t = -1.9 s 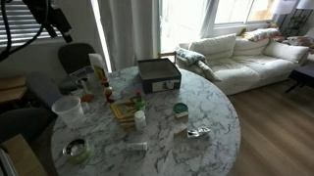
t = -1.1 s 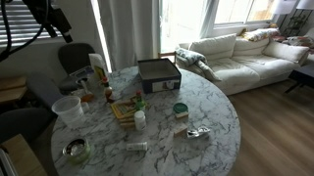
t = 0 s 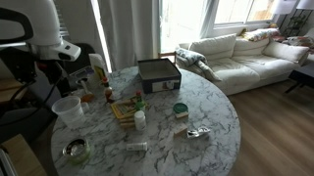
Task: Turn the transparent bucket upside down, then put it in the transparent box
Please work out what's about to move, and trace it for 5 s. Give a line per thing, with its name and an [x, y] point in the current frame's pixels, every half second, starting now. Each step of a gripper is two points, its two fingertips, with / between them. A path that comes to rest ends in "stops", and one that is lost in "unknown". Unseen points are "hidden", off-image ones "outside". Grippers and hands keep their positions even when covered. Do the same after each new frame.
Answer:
transparent plastic bucket: [69, 112] [69, 112] [69, 112] [69, 112] [73, 114] [76, 116] [81, 117] [89, 116] [97, 131] [99, 135] [99, 135]
gripper: [65, 97]/[54, 85] [65, 97]/[54, 85] [71, 105]/[61, 93] [80, 111]/[71, 100] [79, 117]/[76, 112] [82, 119]/[81, 118] [84, 112]/[83, 112] [90, 111]/[90, 111] [90, 116]/[89, 114] [90, 111]/[92, 105] [92, 109]/[95, 101]

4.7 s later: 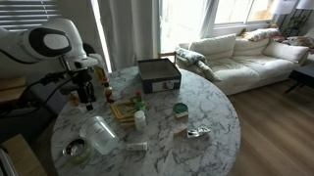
gripper: [92, 109]/[94, 102] [92, 110]/[96, 102] [95, 124]/[105, 112] [98, 133]/[111, 119] [102, 141]/[114, 126] [101, 145]/[113, 130] [100, 144]/[113, 130] [97, 146]/[111, 133] [98, 145]/[113, 133] [99, 141]/[116, 130] [95, 144]/[113, 134]

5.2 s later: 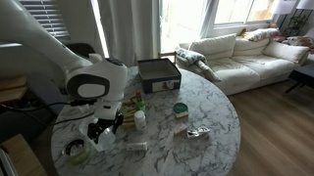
transparent plastic bucket: [97, 132] [99, 129] [99, 129] [95, 132] [95, 132] [96, 131] [96, 128] [96, 124] [96, 120] [87, 105] [75, 92]
gripper: [97, 142]/[113, 134] [105, 127]/[111, 124] [102, 127]/[109, 122] [95, 138]/[111, 125] [93, 144]/[110, 131] [96, 145]/[112, 132] [102, 141]/[116, 128] [104, 138]/[117, 126] [104, 134]/[115, 121] [100, 113]/[104, 101] [90, 92]/[88, 82]

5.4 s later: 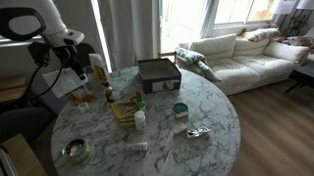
transparent plastic bucket: [65, 82] [65, 81] [66, 72] [71, 69] [77, 65] [83, 63] [89, 67] [94, 69] [96, 69] [97, 70] [98, 72]
gripper: [84, 79]/[77, 72] [84, 78]/[77, 71] [82, 65]/[71, 59] [83, 63]/[71, 58] [89, 58]/[78, 53] [93, 55]/[83, 51] [99, 60]/[90, 56] [103, 61]/[94, 57] [104, 61]/[95, 58] [104, 64]/[95, 60] [106, 66]/[97, 61]

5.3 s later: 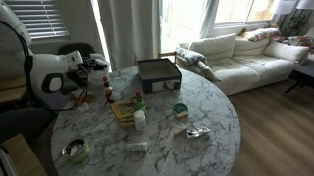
transparent plastic bucket: [98, 72] [96, 73] [96, 74] [97, 73] [98, 71] [97, 74] [96, 77] [96, 80] stops
gripper: [106, 66]/[97, 61] [104, 66]/[96, 61] [105, 67]/[96, 62] [105, 66]/[96, 61] [106, 65]/[97, 60] [106, 64]/[97, 59] [101, 72]/[92, 66] [103, 76]/[94, 70] [104, 77]/[94, 71] [101, 79]/[91, 74] [99, 79]/[89, 75]

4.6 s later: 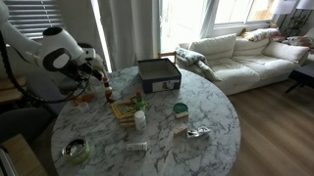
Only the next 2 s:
gripper: [100, 79]/[90, 74] [100, 78]/[89, 74] [102, 74]/[90, 70] [103, 63]/[91, 60] [92, 49]/[75, 46]

